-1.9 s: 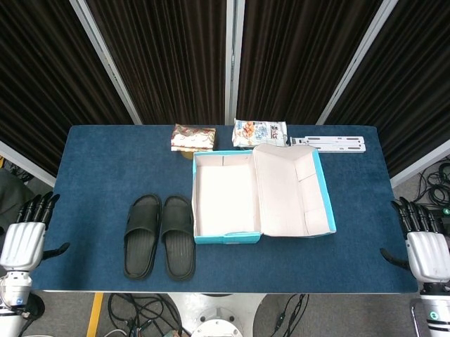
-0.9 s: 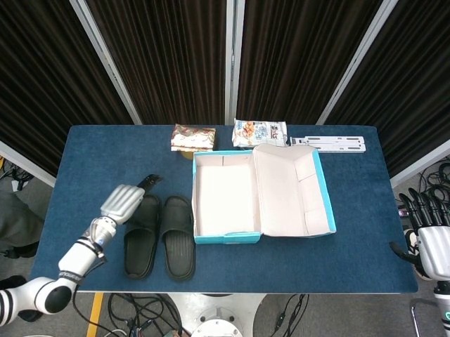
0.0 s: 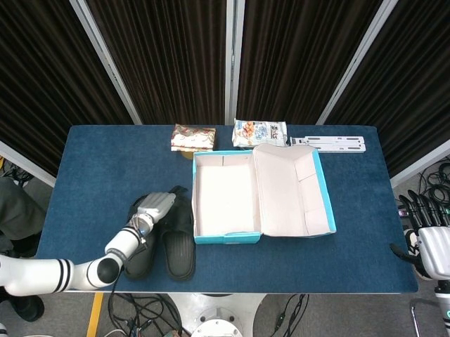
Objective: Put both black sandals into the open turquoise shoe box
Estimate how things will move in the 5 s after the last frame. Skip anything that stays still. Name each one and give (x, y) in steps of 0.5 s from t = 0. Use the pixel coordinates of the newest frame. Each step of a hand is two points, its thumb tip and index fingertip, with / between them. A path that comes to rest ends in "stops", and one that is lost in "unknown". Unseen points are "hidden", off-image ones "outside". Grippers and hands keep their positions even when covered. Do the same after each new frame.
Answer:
black sandal: (178, 237) (178, 237) (177, 234) (170, 221) (178, 199) (217, 180) (233, 178) (239, 185) (241, 194) (241, 197) (242, 197)
left robot hand: (176, 220)/(188, 190) (174, 222)/(188, 199) (171, 219)/(184, 197) (160, 209)/(168, 184) (165, 192)/(169, 162) (201, 174)/(210, 140) (220, 174)/(227, 141) (227, 182)/(233, 149) (229, 190)/(235, 159) (230, 194)/(236, 163) (231, 196)/(245, 154)
right robot hand: (390, 244)/(399, 195) (392, 244)/(401, 194) (393, 243)/(404, 194) (395, 243)/(406, 195) (396, 243)/(409, 194) (398, 241)/(409, 191) (402, 240)/(413, 191) (403, 241)/(415, 191) stops

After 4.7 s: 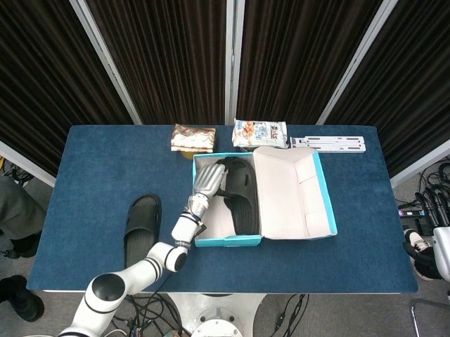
black sandal: (142, 236) (142, 236) (142, 236) (142, 236) (142, 236) (146, 227) (158, 197) (187, 181) (206, 184) (208, 194) (207, 201)
left robot hand: (231, 196)/(237, 164) (220, 196)/(236, 150) (164, 195)/(176, 146) (142, 216)/(154, 178) (141, 226)/(154, 198) (143, 219)/(153, 192) (148, 196)/(153, 162) (175, 182)/(178, 147) (193, 184)/(199, 150) (195, 193)/(202, 161) (195, 200)/(201, 170)
right robot hand: (404, 243)/(416, 193) (403, 243)/(415, 193) (397, 241)/(407, 191) (391, 239)/(398, 190) (389, 240)/(397, 191) (390, 240)/(399, 192) stops

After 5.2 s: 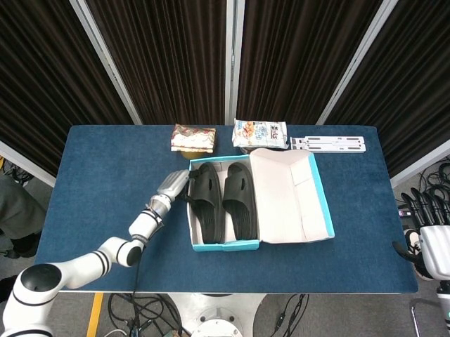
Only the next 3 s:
left robot hand: (195, 201)/(201, 173) (199, 205)/(207, 165) (196, 215)/(213, 180) (194, 216)/(208, 182) (190, 216)/(204, 178) (153, 205)/(162, 166) (110, 199)/(108, 162)

